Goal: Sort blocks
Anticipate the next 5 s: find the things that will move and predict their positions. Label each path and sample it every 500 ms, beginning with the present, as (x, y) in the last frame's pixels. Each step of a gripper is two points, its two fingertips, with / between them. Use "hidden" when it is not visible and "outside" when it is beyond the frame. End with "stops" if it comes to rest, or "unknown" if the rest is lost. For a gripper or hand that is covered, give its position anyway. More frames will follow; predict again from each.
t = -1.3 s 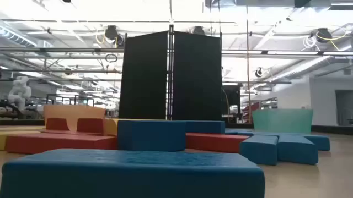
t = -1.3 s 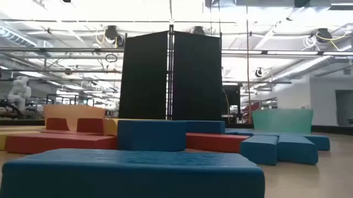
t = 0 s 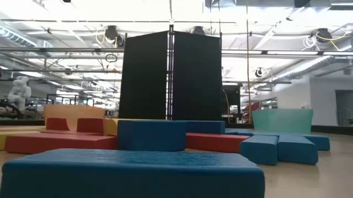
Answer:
robot's left gripper: outside outside outside (89, 7)/(89, 7) (91, 45)/(91, 45) (93, 28)/(93, 28) outside outside outside (123, 4)/outside (139, 27)/(137, 19)
robot's right gripper: outside outside outside outside (271, 26)/(271, 26) (270, 27)/(270, 27) (272, 9)/(272, 9) (271, 11)/(271, 11) outside outside/(262, 2) outside/(260, 9)

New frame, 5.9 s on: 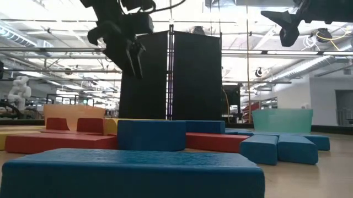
thick yellow block: (158, 127) (158, 127) (158, 127) (158, 127) (158, 127) (158, 127) (158, 127) (158, 127) (158, 127) (163, 126) (178, 110)
robot's left gripper: (140, 80)/(134, 79) (156, 74)/(144, 76) (161, 71)/(148, 72) (184, 52)/(181, 46) (170, 85)/(178, 77) (159, 100)/(150, 102) (160, 102)/(145, 103) (170, 100)/(153, 103) (168, 118)/(151, 120) (169, 128)/(153, 130) (177, 118)/(169, 121)
robot's right gripper: outside/(261, 12) outside/(262, 12) outside/(262, 15) outside/(262, 17) (268, 14)/(263, 30) (269, 16)/(263, 32) (269, 18)/(263, 33) (269, 20)/(263, 35) stops

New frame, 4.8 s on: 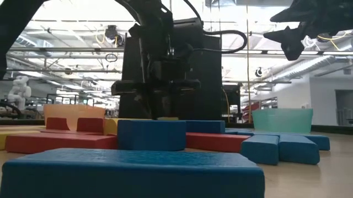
thick yellow block: (166, 125) (183, 91) (146, 88) (109, 86) (88, 90) (82, 99) hidden hidden hidden hidden hidden
robot's left gripper: (168, 127)/(159, 129) (184, 76)/(184, 78) (125, 66)/(128, 67) (93, 81)/(97, 83) (85, 92)/(90, 93) (75, 99)/(86, 102) (98, 95)/(108, 95) (139, 79)/(135, 78) (146, 80)/(138, 77) (146, 78)/(130, 76) (148, 112)/(130, 113)

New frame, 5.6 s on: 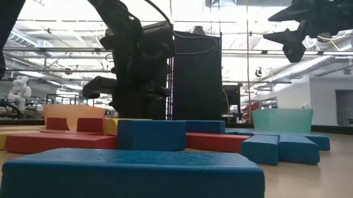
yellow rectangular block: hidden (172, 85) (123, 65) (96, 84) (85, 97) hidden hidden hidden hidden hidden hidden
robot's left gripper: (145, 136)/(139, 137) (179, 85)/(178, 85) (122, 68)/(123, 68) (95, 90)/(97, 90) (84, 100)/(91, 102) (121, 87)/(128, 84) (172, 61)/(173, 56) (193, 88)/(190, 86) (197, 105)/(191, 104) (199, 118)/(192, 119) (199, 125)/(190, 127)

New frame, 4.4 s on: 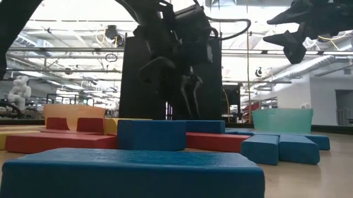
flat yellow block: hidden hidden hidden hidden (190, 70) (126, 61) (97, 80) hidden hidden hidden hidden
robot's left gripper: (197, 118)/(190, 119) (198, 123)/(190, 124) (199, 136)/(191, 140) (194, 130)/(191, 132) (183, 69)/(184, 70) (119, 61)/(122, 62) (93, 81)/(96, 82) (79, 103)/(83, 104) (73, 105)/(85, 109) (105, 85)/(115, 84) (128, 54)/(128, 43)

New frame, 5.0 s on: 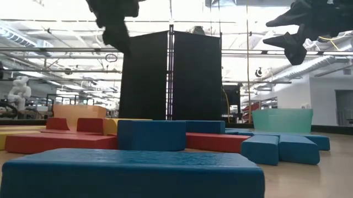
flat yellow block: (19, 131) (19, 131) (19, 131) (19, 131) (19, 131) (19, 131) (18, 132) (17, 132) (15, 132) (41, 106) (103, 52)
long red block: (61, 144) (61, 144) (61, 144) (61, 144) (61, 144) (62, 144) (69, 145) stops
robot's left gripper: (128, 54)/(128, 43) (101, 65)/(104, 55) (120, 87)/(131, 76) (42, 78)/(65, 77) (9, 92)/(42, 91) outside/(25, 123) (18, 126)/(43, 131) (24, 130)/(42, 133) (20, 138)/(29, 140) (44, 113)/(51, 112) (108, 41)/(113, 39)

